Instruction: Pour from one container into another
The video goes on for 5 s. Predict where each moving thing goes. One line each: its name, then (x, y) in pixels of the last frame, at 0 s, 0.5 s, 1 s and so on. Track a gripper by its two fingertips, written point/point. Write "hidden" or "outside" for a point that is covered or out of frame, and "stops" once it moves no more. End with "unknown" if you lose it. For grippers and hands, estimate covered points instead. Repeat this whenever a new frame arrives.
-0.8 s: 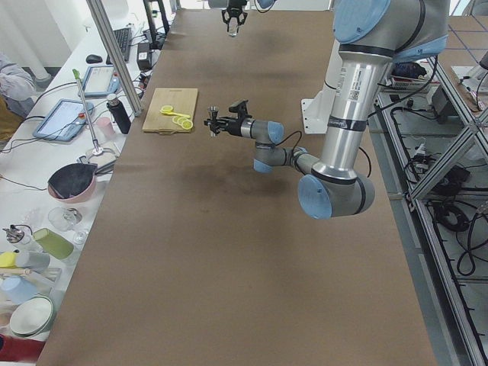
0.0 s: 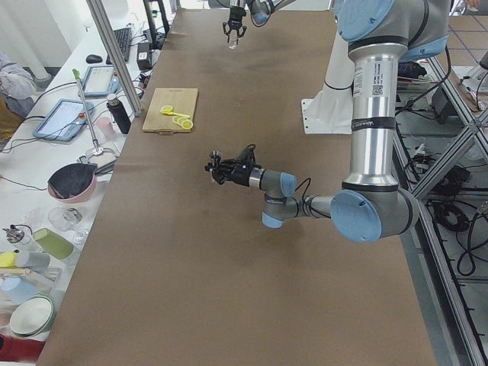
steel jigger: (215, 166) (214, 191) (213, 215) (214, 225) (214, 227) (213, 224) (211, 221) (209, 217) (206, 213) stops
small clear glass: (233, 41) (237, 51) (241, 60) (245, 65) stops
robot's left gripper: (206, 168)/(208, 165) (204, 202)/(206, 198) (206, 222)/(207, 218) (206, 231)/(206, 226) (208, 235)/(207, 230) (208, 240)/(207, 235) (205, 231)/(204, 226) (201, 221)/(200, 216) (197, 219)/(196, 215) stops
robot's right gripper: (237, 48)/(230, 47) (240, 57)/(233, 56) (246, 67)/(239, 67) (250, 70)/(243, 70) (253, 73)/(246, 73) (254, 70)/(241, 71) (254, 69)/(240, 70) (254, 62)/(240, 64) (248, 51)/(234, 52) (234, 37)/(222, 35) (226, 30)/(217, 26)

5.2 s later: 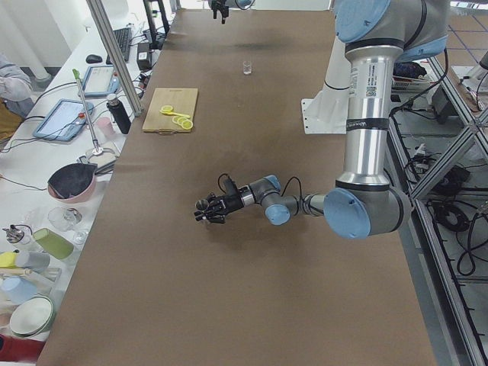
robot's left gripper: (197, 219)/(195, 215) (198, 219)/(196, 214) (205, 219)/(200, 201) (219, 211)/(216, 192) (229, 193)/(227, 175) (231, 169)/(231, 155) (203, 145)/(209, 134) (174, 171)/(182, 155) (167, 225)/(165, 202) (198, 248)/(187, 224) (220, 270)/(220, 243)
robot's right gripper: (224, 27)/(217, 23) (225, 19)/(220, 13) (231, 13)/(229, 7) (238, 14)/(239, 7) stops

